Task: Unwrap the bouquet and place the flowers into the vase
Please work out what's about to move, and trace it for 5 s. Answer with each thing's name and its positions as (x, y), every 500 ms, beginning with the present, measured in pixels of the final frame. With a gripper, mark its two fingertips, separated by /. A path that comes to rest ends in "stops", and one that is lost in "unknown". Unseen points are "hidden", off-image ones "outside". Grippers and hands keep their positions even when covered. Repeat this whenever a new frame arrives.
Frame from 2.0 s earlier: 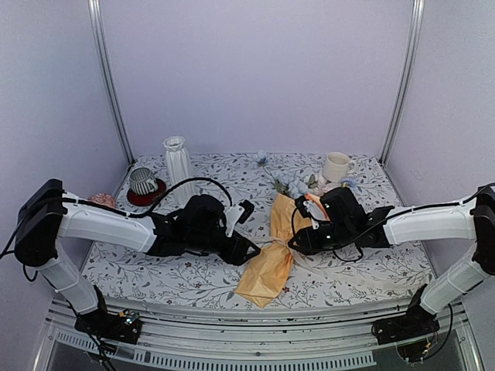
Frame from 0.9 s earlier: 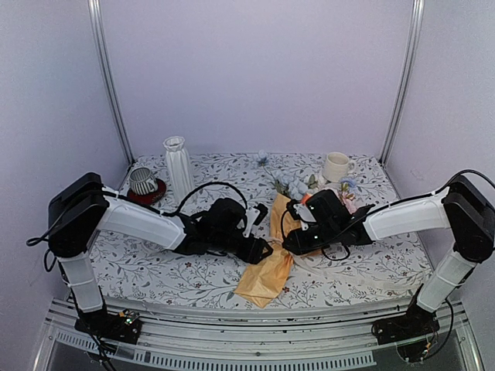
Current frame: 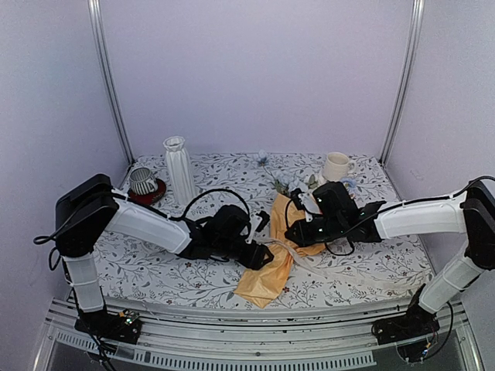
robot's right gripper: (285, 236)/(288, 235) (280, 244)/(284, 243) (283, 240)/(284, 239) (294, 232)/(295, 231) (287, 236)/(290, 235) (277, 241)/(282, 239) (275, 245)/(279, 243) (280, 239)/(281, 238) (281, 231)/(283, 231) (286, 217)/(289, 216) (286, 230)/(291, 228)

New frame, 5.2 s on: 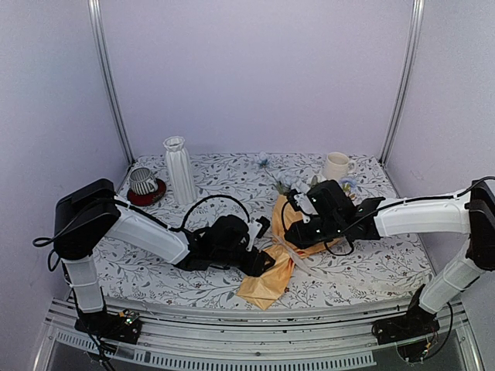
robot's left gripper: (260, 255)/(274, 262) (260, 255)/(274, 262) (260, 255)/(274, 262) (262, 254)/(275, 262) (261, 255)/(274, 263) (260, 255)/(273, 263) (260, 255)/(273, 263) (260, 255)/(273, 263) (260, 255)/(273, 263) (260, 254)/(274, 262) (265, 240)/(280, 249)
robot's right gripper: (285, 238)/(290, 236) (283, 245)/(289, 243) (286, 245)/(287, 245) (295, 239)/(296, 238) (293, 236)/(297, 235) (288, 244)/(294, 242) (285, 246)/(291, 244) (290, 239)/(290, 238) (298, 236)/(299, 236) (300, 242)/(301, 241) (299, 242)/(300, 242)

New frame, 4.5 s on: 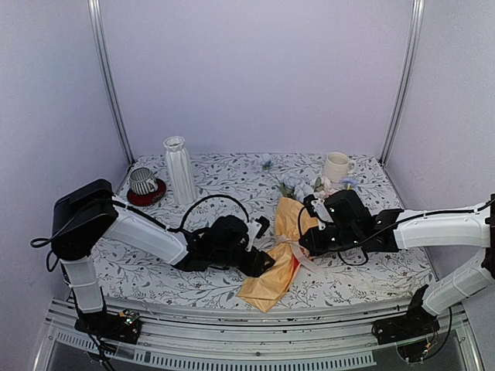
robot's left gripper: (260, 254)/(274, 262) (265, 240)/(280, 249) (271, 231)/(286, 240) (275, 233)/(285, 239) (272, 237)/(280, 242) (262, 232)/(269, 236) (258, 231)/(268, 236) (256, 232)/(268, 240) (259, 230)/(270, 239) (262, 228)/(274, 237) (267, 231)/(279, 241)
robot's right gripper: (300, 242)/(301, 241) (299, 242)/(300, 242) (298, 242)/(300, 242) (298, 241)/(299, 241) (298, 242)/(299, 242) (306, 251)/(308, 251) (307, 252)/(311, 251) (307, 237)/(310, 236) (310, 227)/(313, 225) (294, 243)/(299, 240) (292, 252)/(296, 249)

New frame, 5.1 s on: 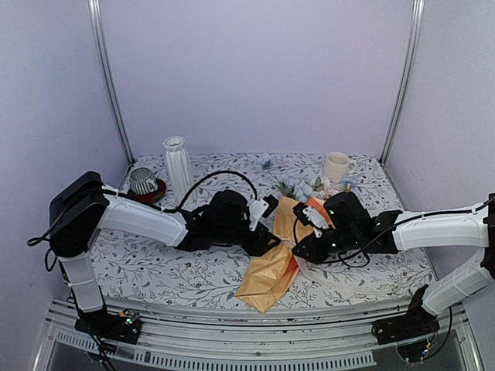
robot's left gripper: (268, 231)/(279, 242) (268, 234)/(281, 246) (268, 235)/(280, 247) (267, 234)/(280, 246) (272, 232)/(284, 243) (275, 239)/(280, 244) (267, 239)/(272, 242) (265, 234)/(271, 238) (262, 229)/(270, 234) stops
robot's right gripper: (292, 252)/(297, 249) (293, 253)/(298, 250) (298, 249)/(299, 249) (303, 240)/(304, 239) (302, 240)/(303, 240) (302, 248)/(303, 248) (310, 259)/(311, 258) (319, 270)/(321, 270) (321, 271)/(324, 270) (303, 248)/(306, 246) (291, 244)/(295, 242)

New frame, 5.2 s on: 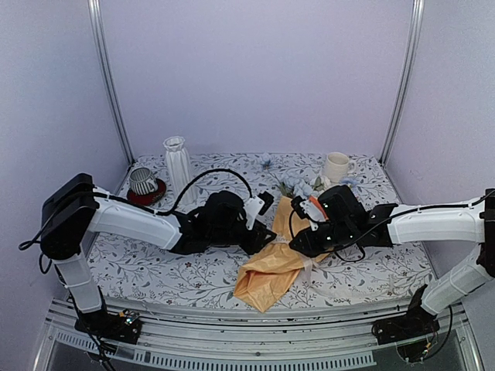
robot's left gripper: (265, 228)/(275, 236) (267, 231)/(276, 239) (268, 232)/(277, 239) (269, 232)/(278, 240) (278, 225)/(286, 233) (281, 231)/(289, 240) (278, 231)/(279, 232) (271, 233)/(272, 234) (264, 230)/(267, 231) (268, 231)/(271, 233) (269, 232)/(272, 234)
robot's right gripper: (290, 246)/(295, 244) (297, 250)/(303, 246) (303, 253)/(305, 252) (306, 242)/(307, 242) (305, 243)/(306, 242) (305, 243)/(305, 243) (308, 251)/(309, 250) (320, 258)/(321, 257) (328, 264)/(329, 264) (326, 258)/(331, 257) (320, 237)/(327, 235)

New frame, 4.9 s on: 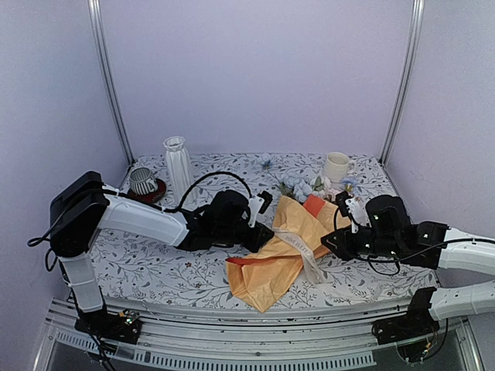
robot's right gripper: (321, 240)/(328, 238) (307, 234)/(313, 231) (291, 242)/(298, 239) (291, 244)/(297, 241) (292, 239)/(298, 235) (290, 242)/(296, 239) (294, 241)/(300, 237) (284, 243)/(290, 240) (285, 250)/(293, 246) (291, 248)/(291, 247) (327, 221)/(327, 220)

